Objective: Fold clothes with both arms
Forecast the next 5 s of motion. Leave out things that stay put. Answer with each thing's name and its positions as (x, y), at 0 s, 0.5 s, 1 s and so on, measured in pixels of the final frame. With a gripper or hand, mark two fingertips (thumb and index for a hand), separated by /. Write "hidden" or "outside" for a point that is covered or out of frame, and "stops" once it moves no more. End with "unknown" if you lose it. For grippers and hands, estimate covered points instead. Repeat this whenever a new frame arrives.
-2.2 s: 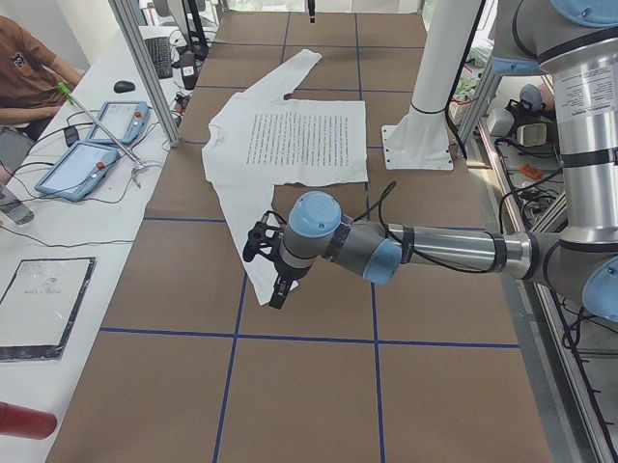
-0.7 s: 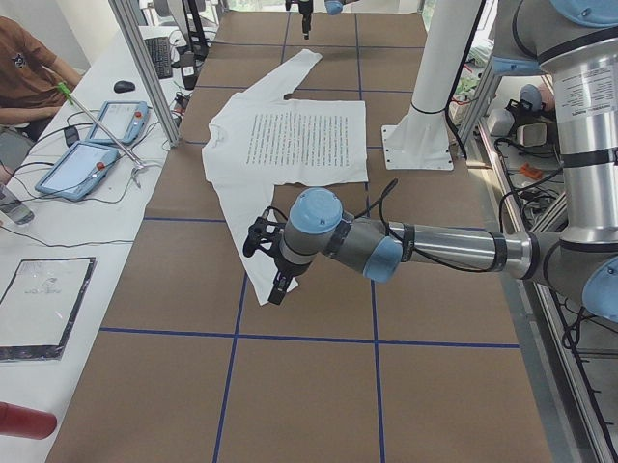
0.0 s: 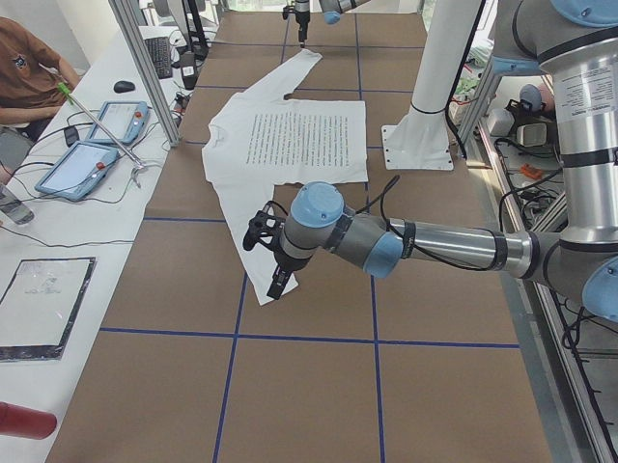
hand on the left: (58, 107)/(63, 111) (58, 105)/(64, 108) (58, 103)/(64, 105) (48, 106)/(54, 108) (30, 112)/(35, 117) stops
hand on the right: outside outside (3, 95)/(0, 104) (5, 98)/(3, 107) (10, 106)/(8, 113) stops
robot's left gripper: (273, 293)/(286, 262) (273, 293)/(287, 262) (273, 293)/(287, 262) (273, 292)/(287, 261) (273, 286)/(287, 255) (273, 280)/(287, 250) stops
robot's right gripper: (304, 48)/(306, 40) (305, 52)/(307, 44) (305, 54)/(306, 47) (307, 54)/(307, 53) (304, 53)/(304, 52) (285, 56)/(285, 56) (265, 82)/(266, 82) (252, 113)/(252, 113) (259, 136)/(260, 136) (271, 148)/(271, 148) (272, 151)/(272, 151)

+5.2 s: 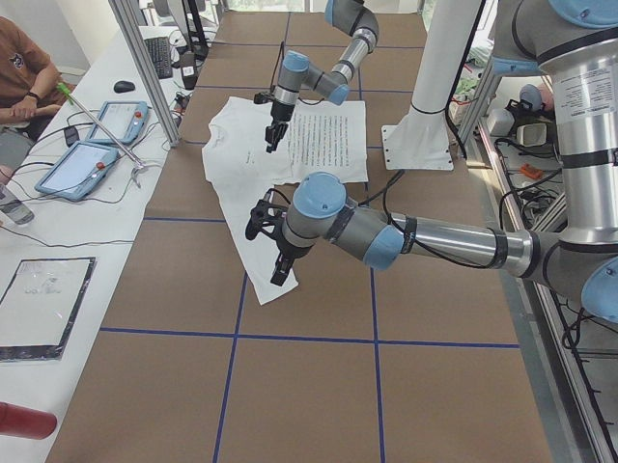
white long-sleeve shirt with printed text: (277, 168) (277, 168) (277, 168) (277, 168) (277, 168) (277, 168) (277, 168) (277, 167) (277, 166) (278, 161) (281, 151)
robot's left gripper: (276, 278)/(288, 247) (274, 294)/(284, 263) (266, 300)/(271, 271) (263, 295)/(267, 269) (264, 301)/(267, 276) (265, 304)/(268, 282) (267, 305)/(269, 285) (267, 303)/(269, 287) (264, 291)/(264, 291) (257, 238)/(257, 238) (269, 153)/(269, 153)
robot's right gripper: (269, 153)/(273, 151) (263, 149)/(274, 145) (254, 122)/(267, 121) (256, 116)/(269, 114) (257, 116)/(270, 114) (257, 116)/(271, 114) (258, 116)/(271, 114) (258, 116)/(271, 114) (258, 116)/(271, 114) (259, 106)/(272, 104) (258, 85)/(269, 82)

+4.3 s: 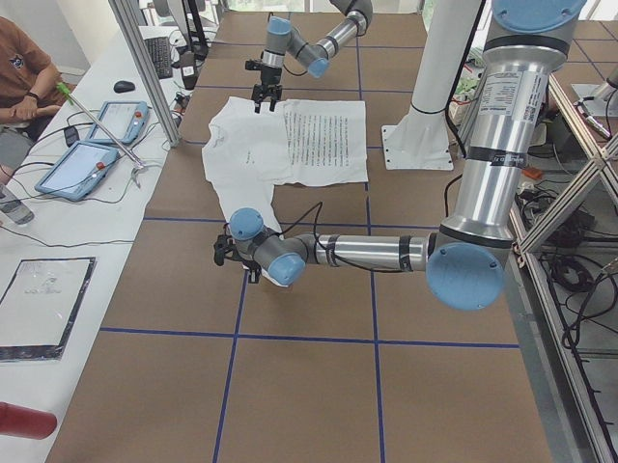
white long-sleeve shirt with printed text: (277, 165) (279, 156) (282, 146) (283, 141) stops
robot's left gripper: (258, 270)/(259, 270) (263, 189)/(263, 188) (270, 115)/(270, 115) (273, 84)/(273, 84) (284, 87)/(284, 86) (285, 86)/(285, 85) (286, 89)/(285, 86) (290, 90)/(287, 75) (298, 99)/(297, 84) (304, 112)/(304, 96) (304, 115)/(304, 99)
robot's right gripper: (258, 113)/(272, 112) (258, 94)/(270, 93) (260, 76)/(269, 73) (261, 67)/(270, 64) (260, 58)/(269, 56) (261, 58)/(270, 55) (262, 59)/(270, 56) (267, 61)/(276, 59) (300, 77)/(309, 73) (337, 93)/(347, 87) (352, 100)/(362, 94)

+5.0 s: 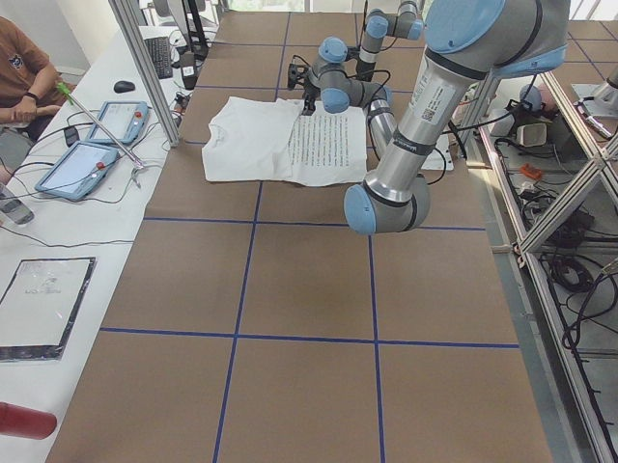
robot's left gripper: (304, 114)/(304, 99) (304, 116)/(305, 100) (303, 116)/(304, 100) (304, 117)/(305, 101) (304, 117)/(305, 101) (304, 118)/(305, 102) (309, 129)/(308, 114) (333, 155)/(328, 141) (356, 172)/(350, 160) (365, 181)/(359, 171) (368, 184)/(362, 176)
robot's right gripper: (352, 100)/(362, 94) (355, 103)/(364, 96) (357, 104)/(365, 99) (360, 105)/(366, 100) (362, 105)/(367, 102) (364, 103)/(364, 103) (365, 101)/(365, 101) stops

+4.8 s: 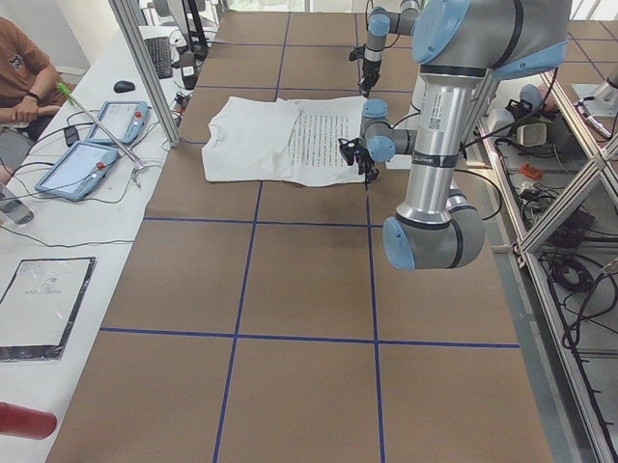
white long-sleeve shirt with printed text: (285, 141) (285, 141) (285, 141) (286, 140) (290, 140) (292, 139) (291, 136) (288, 134) (280, 134) (272, 134) (266, 134)
robot's left gripper: (367, 184)/(361, 174) (368, 184)/(364, 177) (367, 181)/(366, 179) (367, 184)/(367, 184) (370, 181)/(370, 180) (378, 164)/(377, 164) (374, 133)/(374, 133) (338, 122)/(338, 122) (302, 122)/(302, 122) (273, 130)/(273, 130) (249, 144)/(249, 144)
robot's right gripper: (366, 98)/(366, 98) (366, 97)/(366, 97) (366, 97)/(366, 97) (366, 97)/(366, 97) (370, 97)/(370, 97) (378, 93)/(378, 93) (370, 81)/(370, 81) (342, 76)/(342, 76) (300, 74)/(300, 74) (271, 72)/(271, 72) (255, 80)/(255, 80)

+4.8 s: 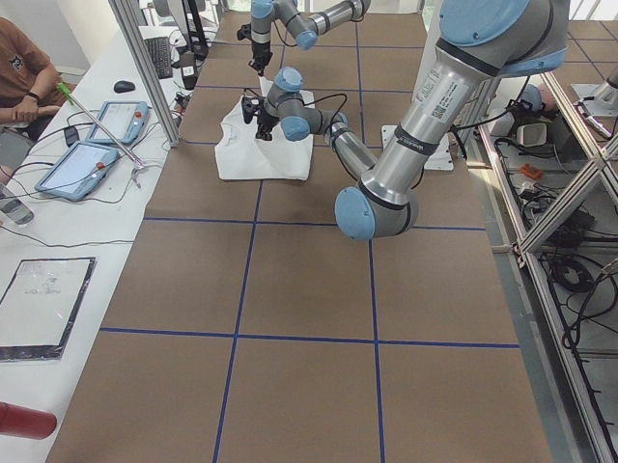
robot's left gripper: (258, 138)/(258, 138) (235, 153)/(235, 153) (228, 162)/(228, 162) (223, 163)/(223, 163) (220, 163)/(220, 163) (220, 167)/(219, 159) stops
robot's right gripper: (261, 76)/(261, 76) (249, 85)/(249, 85) (246, 88)/(246, 88) (246, 89)/(246, 89) (245, 90)/(245, 90) (244, 91)/(245, 90) (241, 84)/(251, 78) (272, 82)/(287, 77) (293, 99)/(307, 94) (298, 102)/(307, 99) (303, 100)/(304, 100)

